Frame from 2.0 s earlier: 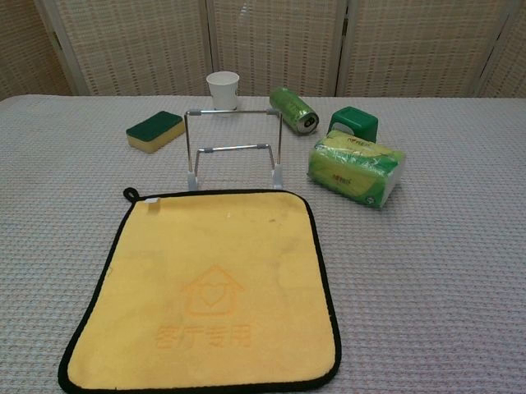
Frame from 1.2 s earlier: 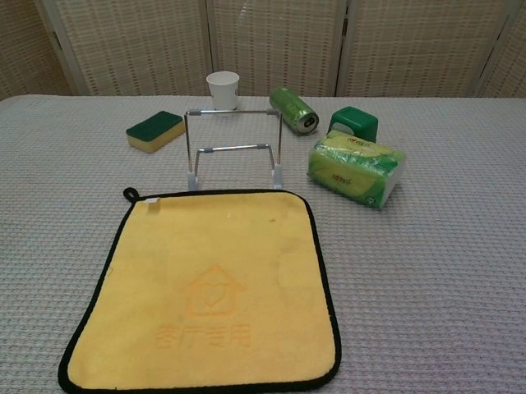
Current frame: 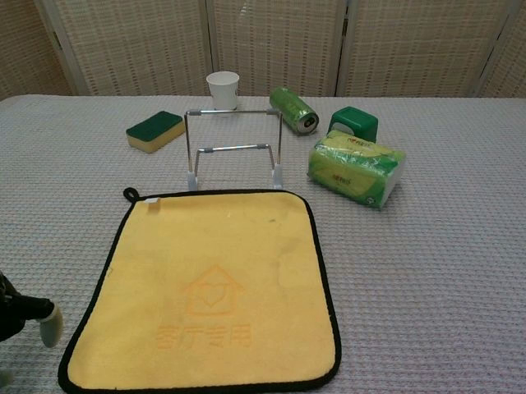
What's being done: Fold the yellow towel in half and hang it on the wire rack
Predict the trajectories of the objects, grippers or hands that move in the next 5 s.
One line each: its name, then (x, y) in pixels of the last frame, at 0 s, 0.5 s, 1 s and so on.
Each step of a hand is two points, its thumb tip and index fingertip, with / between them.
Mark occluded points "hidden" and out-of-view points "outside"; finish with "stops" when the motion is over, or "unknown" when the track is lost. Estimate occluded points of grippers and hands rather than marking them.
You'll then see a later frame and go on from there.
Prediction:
yellow towel with dark backing: (209, 287) (209, 287) (209, 287) (209, 287) (209, 287) (209, 287) (209, 287) (209, 287) (209, 287) (206, 287) (203, 275)
left robot hand: (11, 377)/(51, 344) (35, 392)/(78, 360) (48, 392)/(89, 359) (62, 384)/(94, 354) (75, 373)/(93, 353) (75, 371)/(87, 354) (74, 369)/(85, 354) (69, 370)/(80, 355) (70, 370)/(80, 355) (67, 368)/(77, 351) (72, 316)/(81, 300)
right robot hand: outside outside outside outside outside outside (423, 340)/(372, 306) (358, 384)/(316, 358) (338, 378)/(309, 360) (315, 361)/(304, 351) (298, 311)/(291, 299)

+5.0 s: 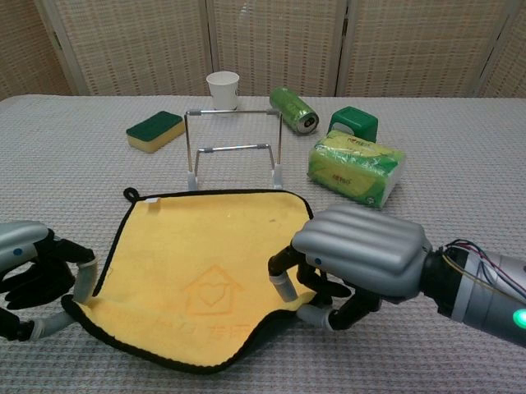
yellow towel with dark backing: (203, 275) (205, 245) (204, 236) (204, 229) (203, 227) (208, 228) (209, 227) stops
left robot hand: (72, 316)/(81, 300) (94, 240)/(93, 228) (103, 214)/(103, 200) (109, 200)/(111, 186) (107, 199)/(118, 166) (88, 193)/(104, 141) (68, 180)/(85, 120) (48, 187)/(69, 123) (35, 194)/(57, 129) (25, 201)/(50, 135) (21, 202)/(44, 136)
right robot hand: (298, 311)/(291, 299) (289, 257)/(284, 244) (286, 230)/(282, 218) (284, 215)/(282, 204) (281, 212)/(279, 201) (280, 208)/(279, 197) (283, 200)/(282, 190) (285, 190)/(265, 159) (299, 213)/(270, 175) (328, 214)/(293, 184) (326, 231)/(293, 207)

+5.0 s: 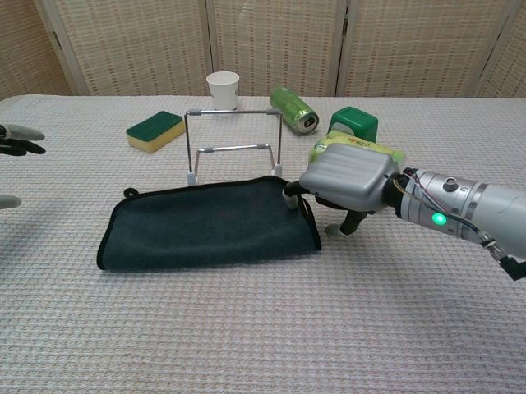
yellow towel with dark backing: (210, 224) (210, 224) (208, 224) (198, 198) (211, 135) (239, 91) (234, 91) (223, 100) (222, 97) (221, 113) (220, 144)
left robot hand: (21, 202)/(44, 136) (17, 203)/(40, 138) (12, 200)/(35, 134) (6, 192)/(29, 126) (3, 186)/(26, 119) (1, 186)/(25, 119) (0, 191)/(19, 124) (0, 197)/(9, 131) (0, 202)/(6, 136) (0, 205)/(7, 140) outside
right robot hand: (326, 231)/(293, 207) (321, 234)/(288, 214) (311, 225)/(288, 212) (281, 159)/(262, 137) (251, 53)/(233, 37) (248, 0)/(231, 0) (244, 6)/(228, 0) (231, 20)/(215, 0) (232, 19)/(215, 0) (229, 37)/(207, 11) (222, 42)/(191, 8)

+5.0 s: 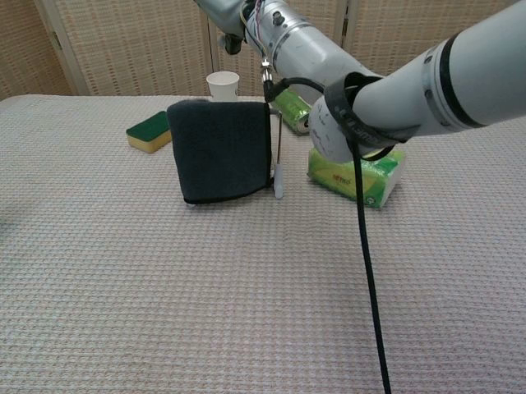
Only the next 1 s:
right robot hand: (222, 42)/(191, 8) (248, 46)/(222, 4) (373, 54)/(345, 0)

